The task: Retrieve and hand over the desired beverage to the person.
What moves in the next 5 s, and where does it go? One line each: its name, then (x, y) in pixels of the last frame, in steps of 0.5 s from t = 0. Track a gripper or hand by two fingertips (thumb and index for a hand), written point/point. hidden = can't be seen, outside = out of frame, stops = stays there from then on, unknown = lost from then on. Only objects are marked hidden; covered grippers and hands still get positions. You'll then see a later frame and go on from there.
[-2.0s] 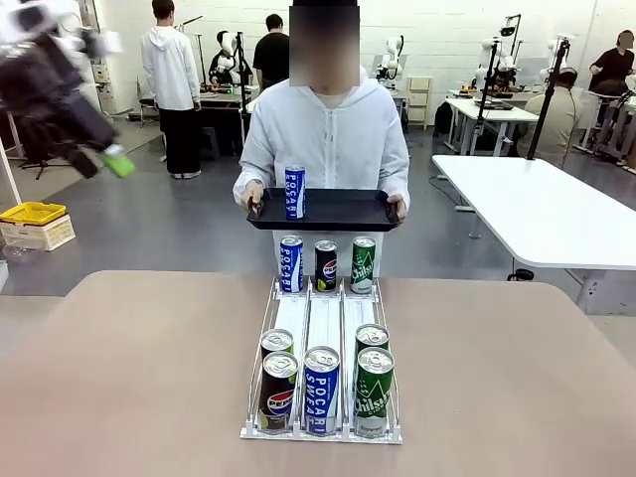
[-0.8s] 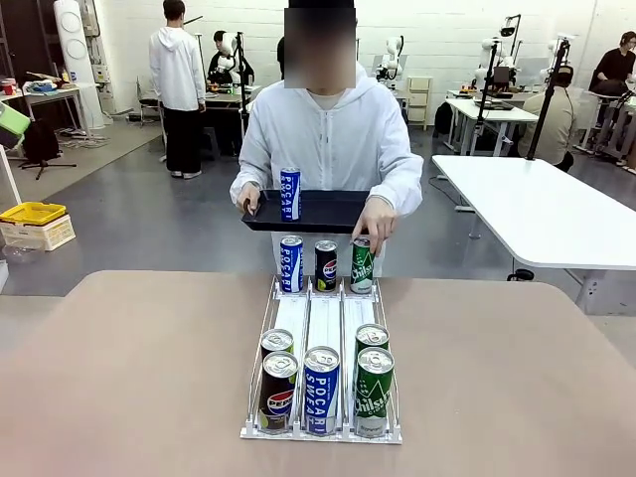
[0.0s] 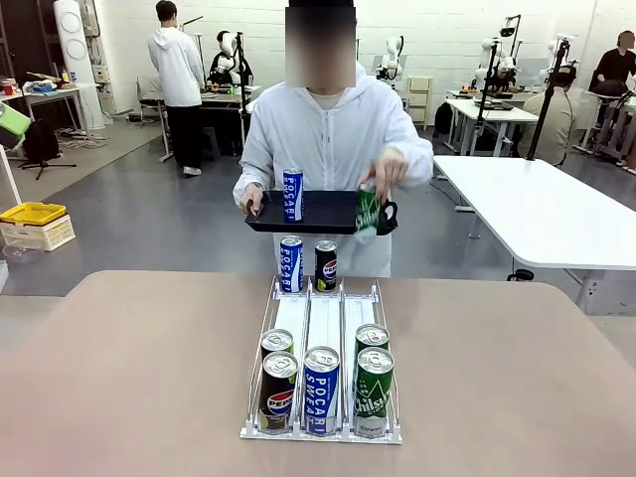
green Chilsung Cider can: (368, 212) (372, 160) (366, 198) (361, 236) (360, 254) (360, 265) stops
hand on the left: (255, 211)/(248, 214) (255, 210)/(248, 214) (254, 210)/(248, 214) (254, 210)/(247, 214) (252, 209)/(245, 214) (251, 209)/(244, 214) (249, 213)/(242, 217) (250, 212)/(243, 216) (257, 201)/(250, 209) (260, 195)/(253, 205) (261, 193)/(253, 202)
hand on the right: (361, 182)/(380, 198) (367, 124)/(385, 136) (359, 167)/(378, 179) (352, 209)/(371, 221) (362, 218)/(387, 231) (376, 216)/(400, 231) (385, 208)/(385, 227) (385, 206)/(386, 225) (389, 196)/(391, 215) (393, 190)/(394, 209) (395, 188)/(395, 207)
robot's right gripper: outside outside outside outside outside outside (574, 224)/(537, 214) (502, 253)/(441, 253) (486, 260)/(424, 258) (488, 260)/(425, 259) (444, 270)/(384, 273)

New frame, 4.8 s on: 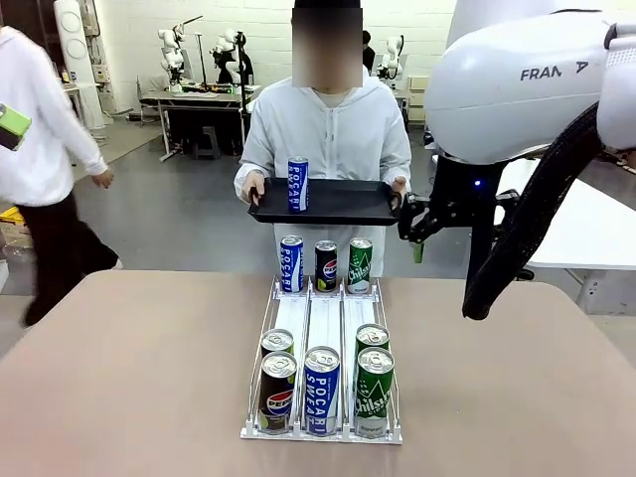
robot's right gripper: (477, 261)/(415, 261) (412, 307)/(354, 312) (404, 331)/(345, 334) (404, 331)/(345, 334) (408, 334)/(348, 333) (411, 356)/(351, 351) (415, 367)/(354, 362) (416, 374)/(356, 368) (412, 369)/(353, 364) (410, 365)/(352, 363) (410, 371)/(352, 368)

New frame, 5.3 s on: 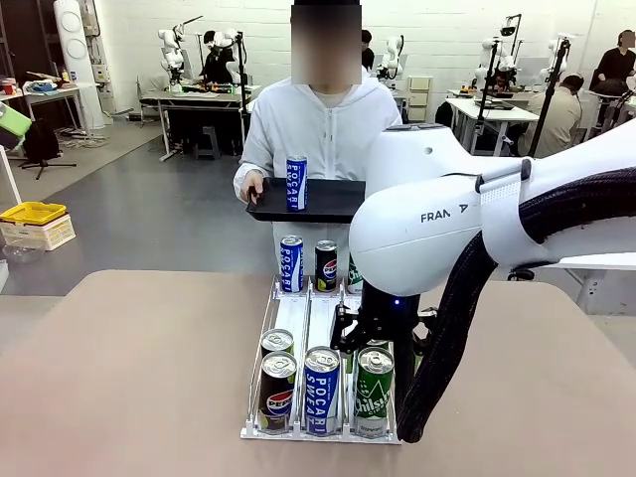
green Chilsung Cider can: (373, 392) (373, 392) (377, 392) (376, 372) (391, 225) (387, 185) (383, 181) (383, 182) (383, 182) (382, 184) (380, 186)
green Chilsung Cider can: (371, 365) (371, 365) (371, 365) (371, 367) (373, 392) stops
blue Pocari Sweat can: (296, 183) (297, 184) (297, 183) (297, 182) (297, 183) (290, 179) (277, 183) (279, 211) (280, 226) (275, 229) (270, 231)
black serving tray: (322, 201) (323, 202) (323, 201) (323, 201) (323, 201) (319, 197) (310, 205) (317, 237) (320, 253) (315, 256) (311, 257)
hand on the left: (259, 193)/(252, 202) (260, 194)/(253, 203) (260, 193)/(253, 203) (261, 192)/(254, 202) (267, 189)/(255, 202) (252, 185)/(247, 199) (234, 189)/(230, 206) (231, 214)/(225, 233) (229, 227)/(223, 247) (226, 230)/(220, 249) (222, 232)/(216, 250)
hand on the right: outside outside outside outside outside outside (400, 191)/(399, 211) (408, 208)/(415, 225) (410, 219)/(422, 234) (405, 221)/(418, 236) (400, 221)/(414, 237)
robot's right gripper: (409, 374)/(351, 371) (400, 376)/(359, 374) (397, 376)/(361, 375) (401, 350)/(361, 349) (419, 203)/(366, 202) (415, 151)/(369, 146) (409, 160)/(366, 154) (407, 159)/(363, 153) (408, 158)/(364, 153) (408, 158)/(364, 153) (410, 165)/(367, 160)

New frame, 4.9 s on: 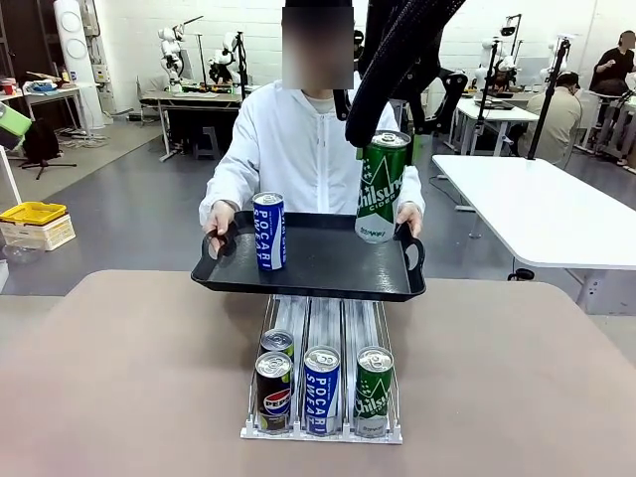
green Chilsung Cider can: (382, 187) (373, 184) (368, 188) (367, 201) (367, 216) (368, 230) (368, 237) (368, 239) (367, 217) (382, 190) (420, 172)
blue Pocari Sweat can: (269, 232) (274, 227) (276, 224) (275, 224) (275, 223) (275, 224) (275, 228) (275, 229) (278, 208) (300, 184) (347, 171)
black serving tray: (310, 257) (314, 254) (316, 252) (315, 252) (315, 251) (314, 253) (314, 256) (314, 255) (315, 233) (332, 206) (374, 192)
hand on the left: (222, 233)/(216, 250) (224, 228)/(218, 247) (226, 225)/(220, 244) (226, 224)/(220, 243) (226, 224)/(220, 243) (226, 225)/(220, 244) (227, 229)/(221, 246) (227, 229)/(221, 246) (233, 208)/(226, 226) (255, 187)/(249, 203) (298, 178)/(294, 195)
hand on the right: (399, 222)/(413, 237) (401, 220)/(417, 236) (403, 219)/(419, 235) (403, 219)/(419, 235) (403, 219)/(419, 235) (402, 221)/(419, 236) (401, 225)/(418, 239) (400, 225)/(416, 238) (398, 206)/(412, 221) (400, 183)/(411, 198) (408, 170)/(418, 182)
robot's right gripper: (408, 163)/(365, 158) (404, 160)/(366, 154) (391, 166)/(356, 161) (386, 183)/(354, 178) (387, 199)/(356, 196) (385, 215)/(355, 213) (392, 213)/(349, 210) (397, 204)/(346, 201) (468, 90)/(405, 70) (553, 165)/(493, 162) (552, 206)/(491, 208)

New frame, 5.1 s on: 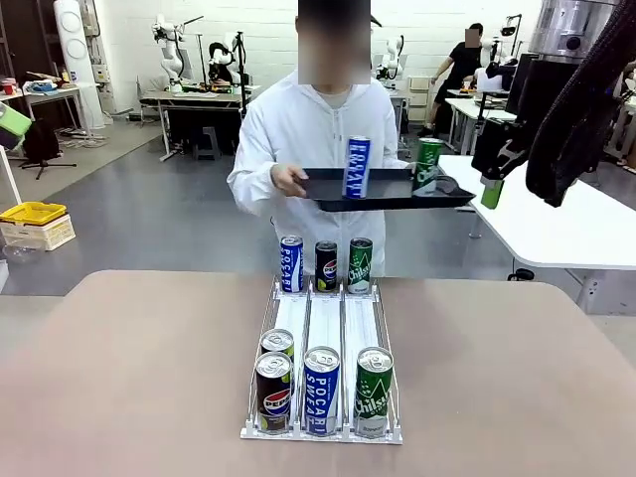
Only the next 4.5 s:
green Chilsung Cider can: (427, 168) (475, 157) (502, 157) (520, 168) (537, 178) (549, 188) (554, 192) stops
blue Pocari Sweat can: (357, 168) (427, 167) (478, 167) (518, 178) (552, 189) (567, 204) (573, 210) stops
black serving tray: (383, 189) (439, 183) (463, 180) (499, 190) (532, 202) (548, 213) (553, 217) stops
hand on the left: (306, 177)/(303, 194) (377, 179)/(383, 194) (441, 184)/(442, 196) (498, 201)/(494, 211) (547, 218)/(538, 226) (577, 236)/(571, 244) (581, 240)/(578, 249) stops
hand on the right: (409, 167)/(419, 179) (441, 160)/(447, 168) (453, 152)/(449, 161) (465, 168)/(461, 177) (481, 182)/(474, 191) (497, 188)/(492, 196) (502, 190)/(498, 198) stops
robot's right gripper: (552, 206)/(491, 207) (546, 206)/(485, 208) (563, 206)/(515, 207) outside outside outside outside stops

